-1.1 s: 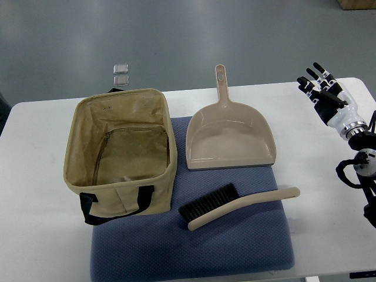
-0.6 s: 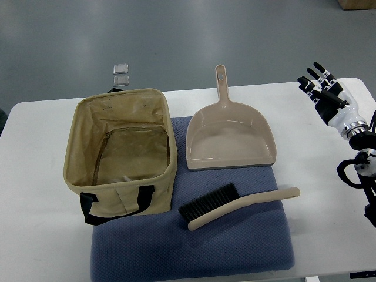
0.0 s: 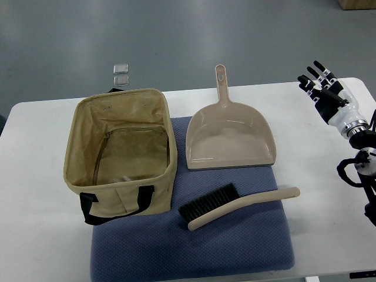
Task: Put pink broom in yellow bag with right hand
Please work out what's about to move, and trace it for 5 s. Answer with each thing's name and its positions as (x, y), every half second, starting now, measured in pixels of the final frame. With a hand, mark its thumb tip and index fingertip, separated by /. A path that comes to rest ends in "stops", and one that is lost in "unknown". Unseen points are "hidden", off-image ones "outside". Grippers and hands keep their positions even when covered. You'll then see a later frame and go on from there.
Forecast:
pink hand broom with black bristles: (233, 206) (233, 206) (233, 206) (233, 206) (233, 206) (233, 206) (233, 206) (233, 206) (234, 205) (236, 178) (225, 111)
white and black robot hand: (300, 78)/(315, 62) (302, 76)/(318, 60) (291, 94)/(298, 67) (270, 124)/(262, 80) (264, 175)/(237, 135) (273, 208)/(242, 172) (269, 209)/(241, 175) (264, 208)/(242, 184) (264, 200)/(251, 187) (267, 167)/(257, 156) (262, 97)/(251, 86)

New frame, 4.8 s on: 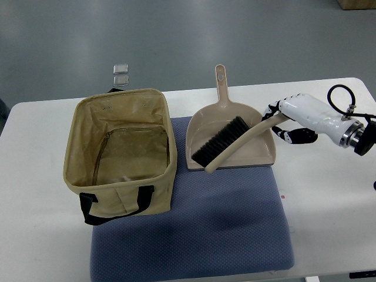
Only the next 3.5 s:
pink hand broom with black bristles: (238, 139) (206, 67) (180, 100) (154, 134) (133, 161) stops
white and black robot hand: (273, 128)/(263, 118) (245, 49)/(233, 37) (216, 67)/(194, 44) (188, 85)/(156, 50) (173, 98)/(137, 55) (214, 86)/(198, 51) (255, 74)/(259, 48) (280, 68)/(295, 46)

